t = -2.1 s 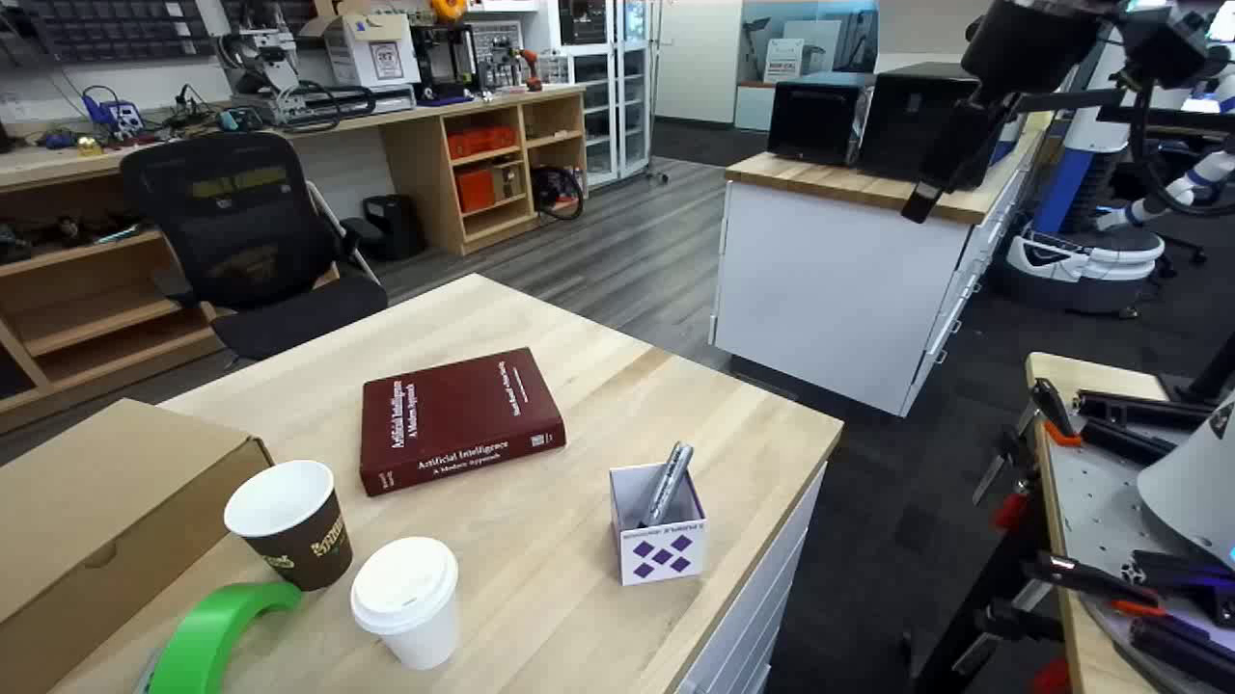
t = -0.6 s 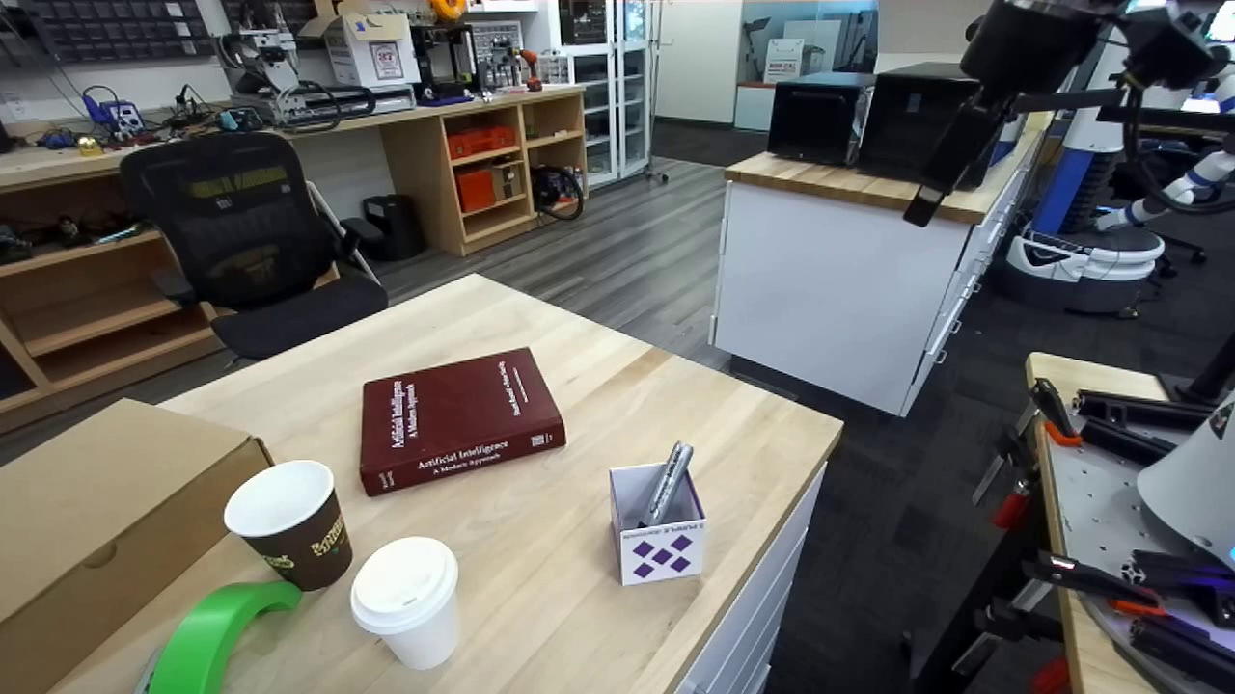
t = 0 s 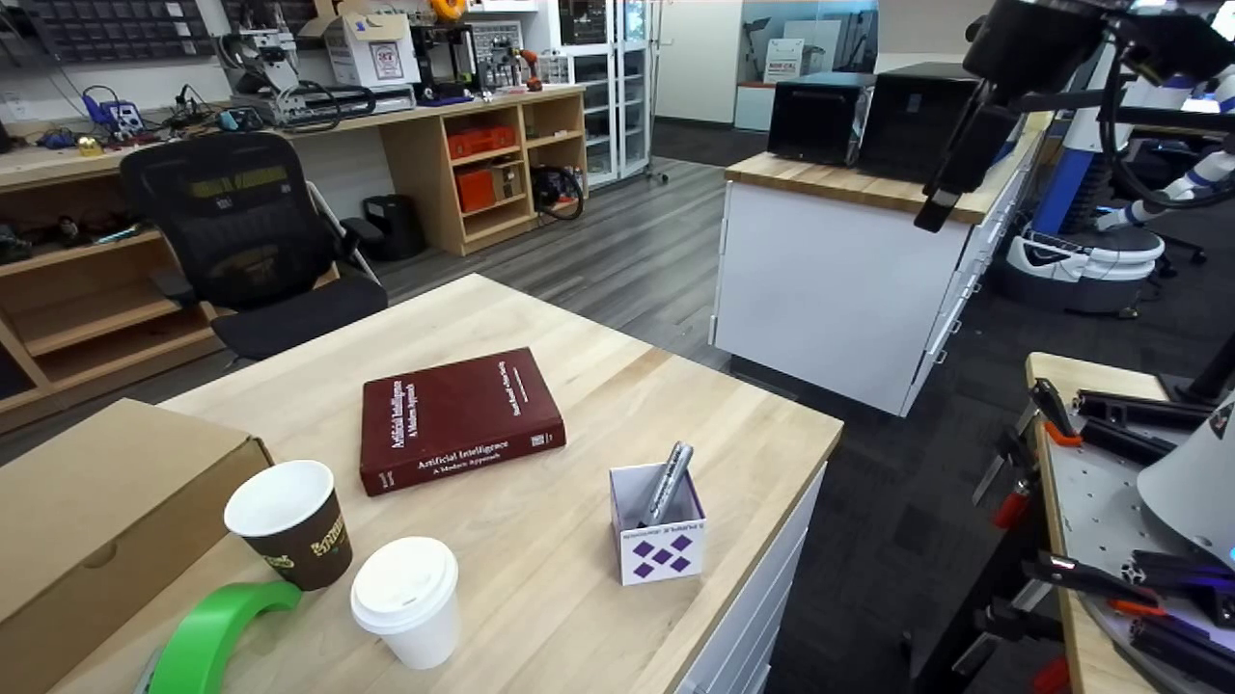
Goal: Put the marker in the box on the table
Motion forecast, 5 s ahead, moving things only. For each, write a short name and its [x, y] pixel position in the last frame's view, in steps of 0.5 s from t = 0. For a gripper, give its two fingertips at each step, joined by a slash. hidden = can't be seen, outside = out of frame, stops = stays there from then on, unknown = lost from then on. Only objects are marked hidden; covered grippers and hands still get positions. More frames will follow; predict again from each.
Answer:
gripper: [930, 195]/[924, 225] [932, 197]/[933, 230] [932, 197]/[933, 230] [932, 197]/[933, 229] [932, 196]/[934, 229] [939, 200]/[941, 234] [938, 199]/[940, 232] [911, 177]/[910, 207] stops

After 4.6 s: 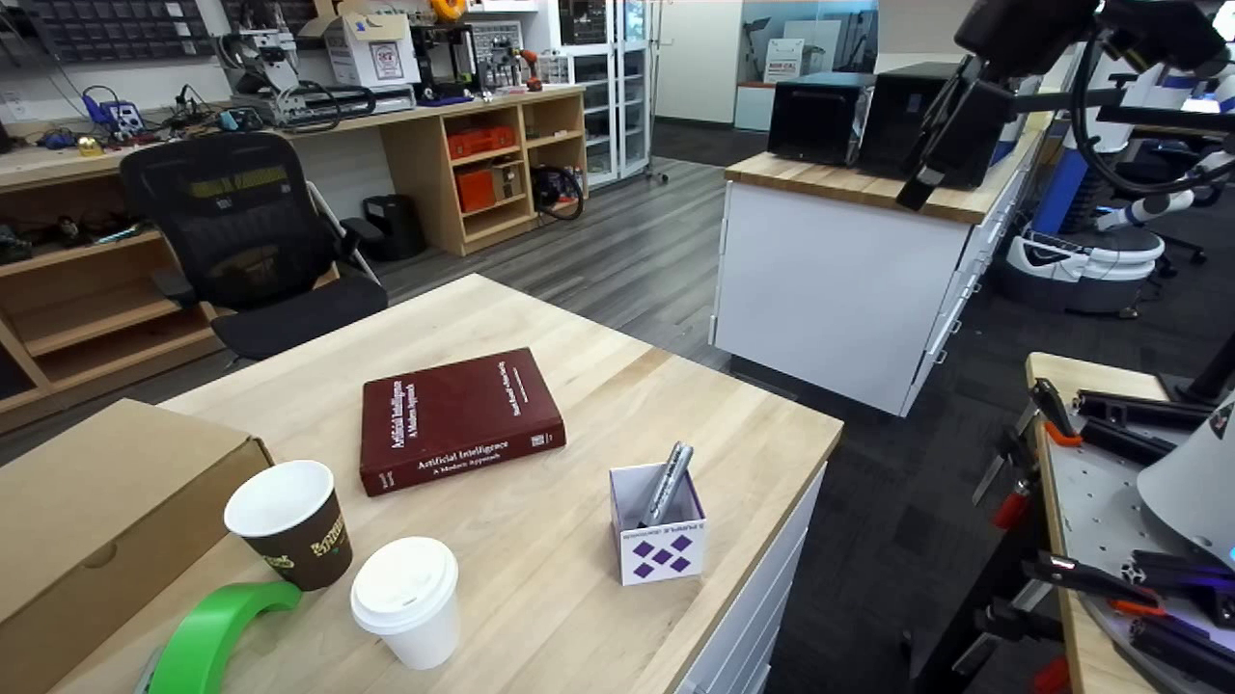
gripper: [906, 173]/[905, 203] [906, 173]/[905, 203] [906, 173]/[905, 203] [906, 173]/[905, 203] [906, 173]/[905, 203] [906, 173]/[905, 203] [888, 187]/[891, 222] [849, 200]/[856, 239] [796, 214]/[798, 253] [779, 235]/[781, 276] [771, 248]/[776, 293]

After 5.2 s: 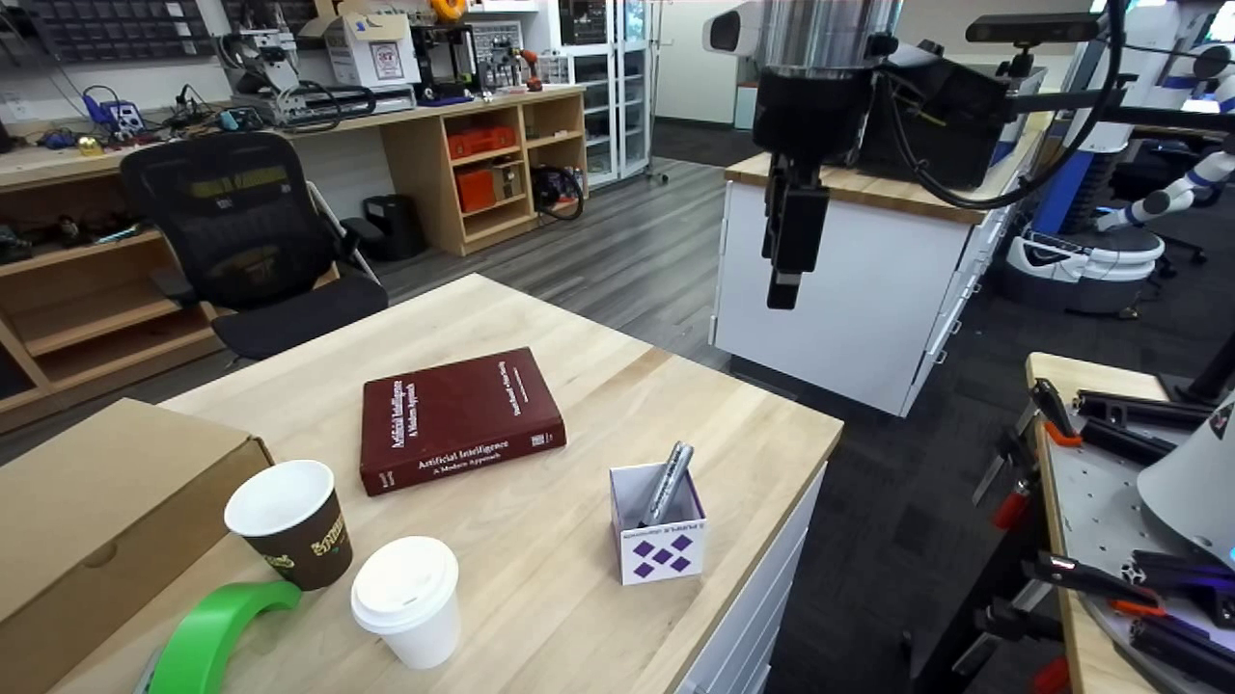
gripper: [771, 257]/[777, 302] [772, 281]/[778, 329] [776, 300]/[781, 348] [774, 285]/[778, 331] [776, 221]/[779, 262] [775, 184]/[767, 217] [782, 173]/[768, 201] [781, 176]/[768, 205] [747, 213]/[732, 242] [707, 257]/[698, 293] [701, 313]/[707, 364]

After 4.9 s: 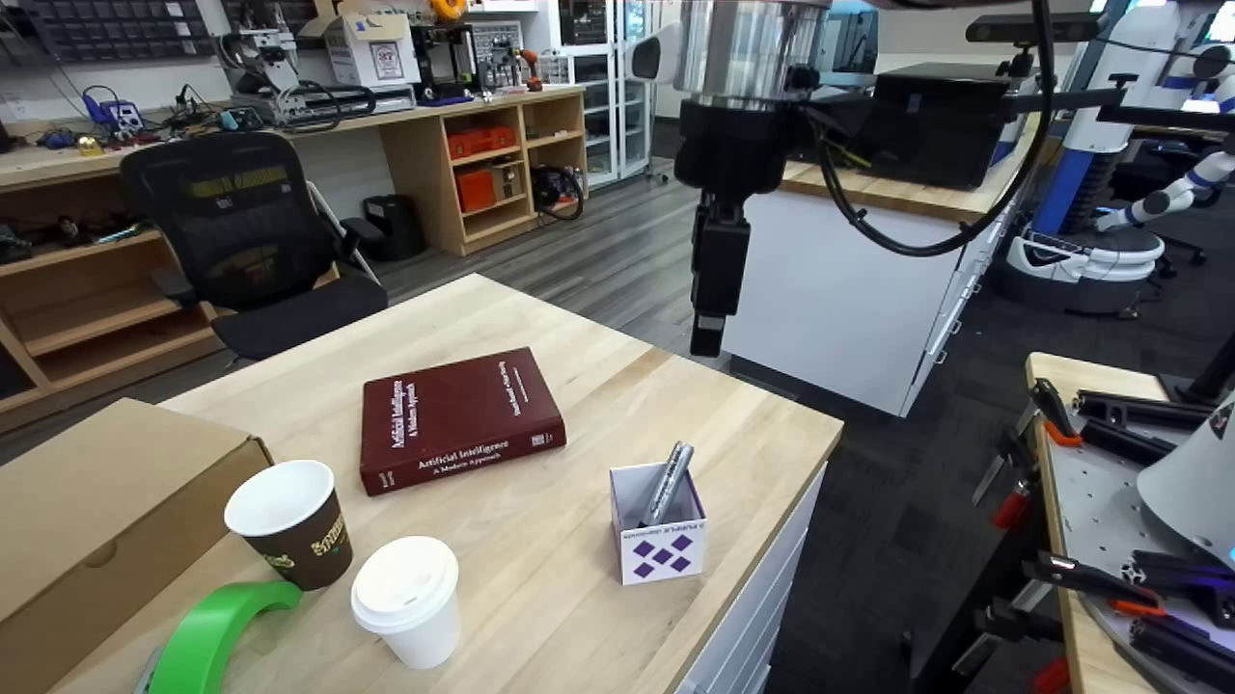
gripper: [700, 302]/[702, 349] [704, 327]/[714, 378] [719, 315]/[721, 358] [729, 278]/[718, 310] [724, 274]/[706, 301] [725, 318]/[716, 355] [730, 364]/[727, 407] [728, 365]/[726, 409] [708, 400]/[704, 445] [701, 421]/[696, 467] [688, 441]/[685, 488]

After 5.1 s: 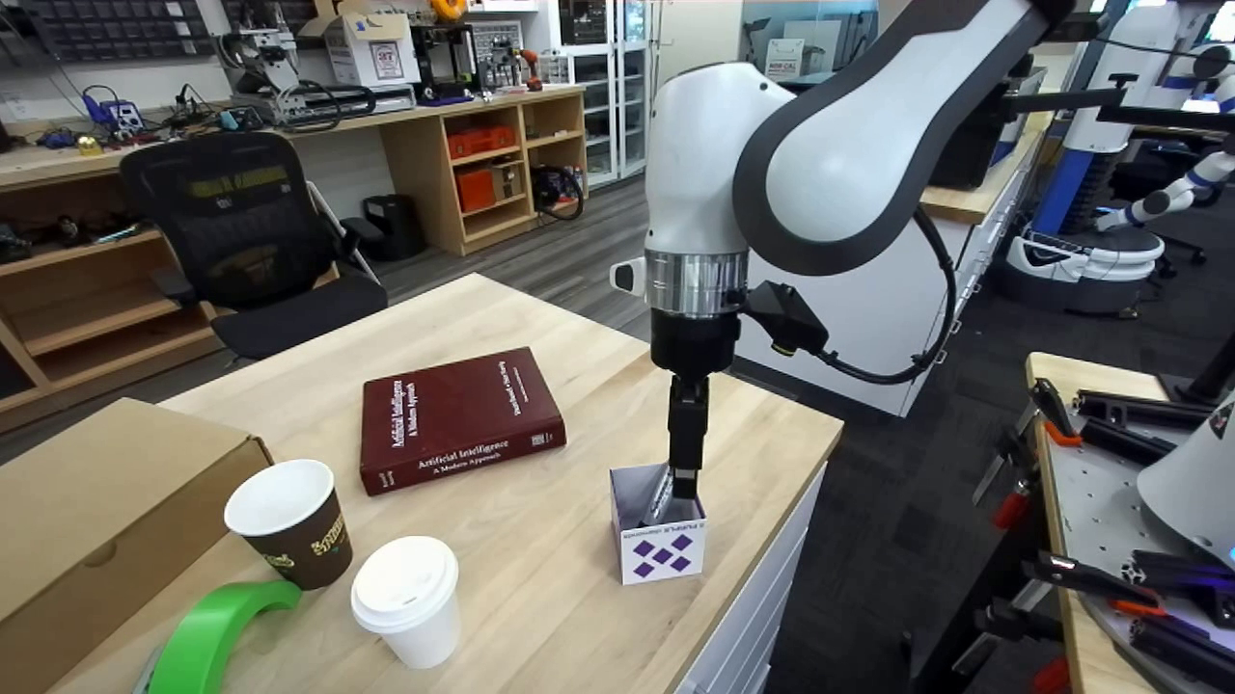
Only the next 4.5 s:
gray marker with black cap: [660, 497] [654, 512] [636, 505] [622, 491] [629, 453] [645, 403] [665, 390] [671, 408] [671, 421] [691, 436]
small white and purple box: [658, 524] [653, 531] [633, 520] [614, 519] stops
gripper: [687, 445]/[684, 492] [681, 460]/[680, 491] [674, 471]/[674, 483] [667, 460]/[667, 473] [672, 415]/[672, 428] [693, 368]/[691, 379] [711, 364]/[705, 374] [714, 387]/[707, 396] [714, 410]/[706, 420] [742, 433]/[736, 444]

